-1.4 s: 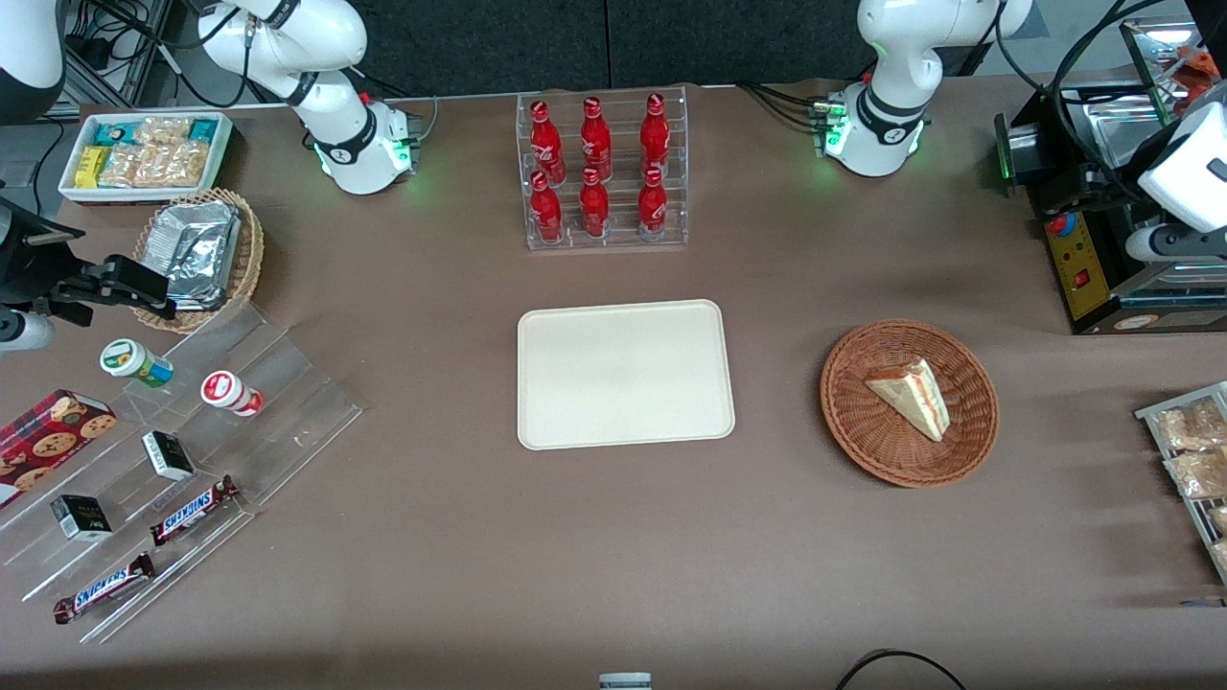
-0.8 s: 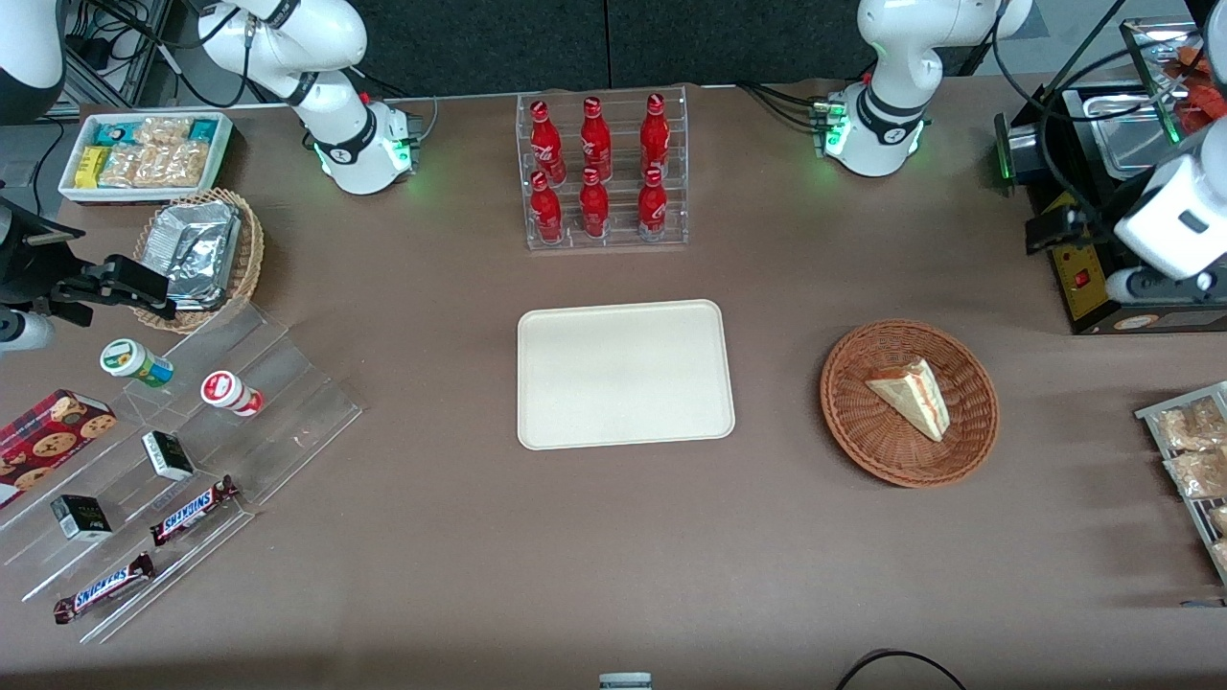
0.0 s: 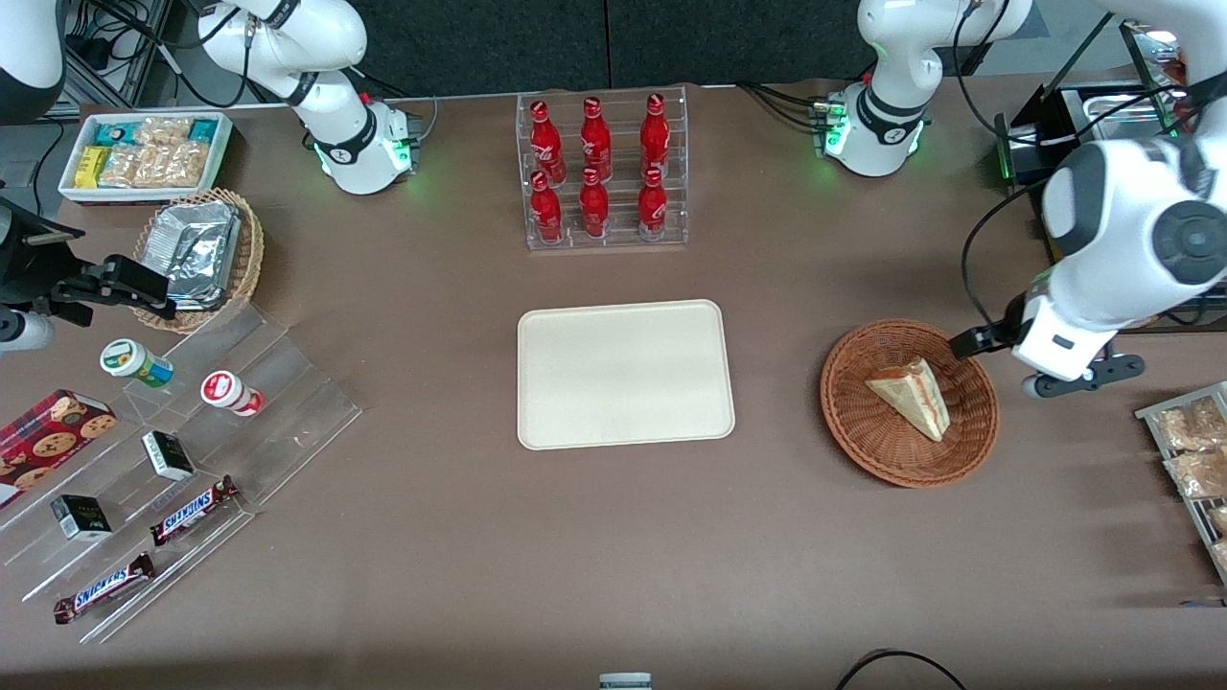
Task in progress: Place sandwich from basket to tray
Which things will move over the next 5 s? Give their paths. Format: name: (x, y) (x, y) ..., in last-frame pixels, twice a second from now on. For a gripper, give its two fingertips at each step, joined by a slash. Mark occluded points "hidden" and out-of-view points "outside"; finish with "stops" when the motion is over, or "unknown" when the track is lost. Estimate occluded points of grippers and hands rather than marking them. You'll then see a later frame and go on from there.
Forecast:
triangular sandwich: (913, 397) (913, 397) (913, 397) (913, 397) (913, 397) (905, 396) (850, 387) (728, 371) (653, 366) (629, 364) (627, 364)
gripper: (961, 353)/(1020, 338) (911, 374)/(954, 345) (906, 391)/(944, 359) (897, 399)/(933, 367) (902, 392)/(919, 373) (923, 373)/(934, 363) (841, 361)/(850, 356) (713, 341)/(723, 339) (645, 345)/(654, 344) (623, 340)/(633, 339) (615, 342)/(636, 340)

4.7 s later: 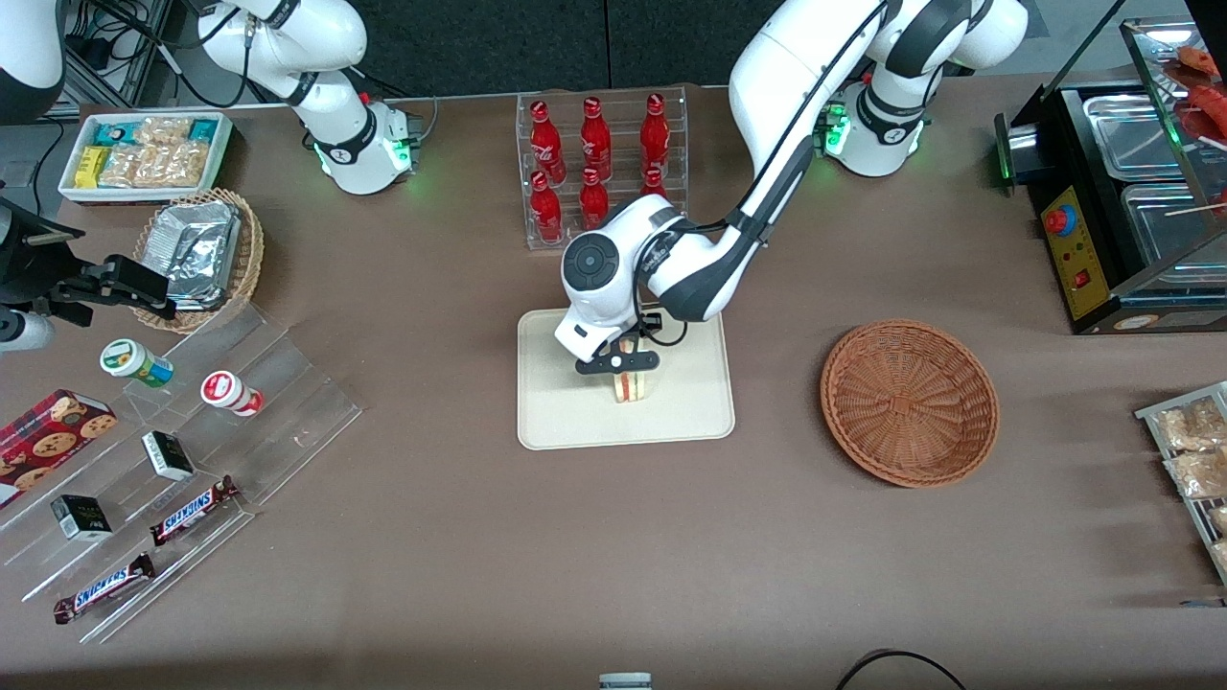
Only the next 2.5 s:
gripper: (622, 341)/(632, 340) (607, 344)/(642, 340) (657, 334)/(715, 319) (799, 322)/(867, 305) (936, 268)/(1014, 264) (991, 216)/(1072, 219)

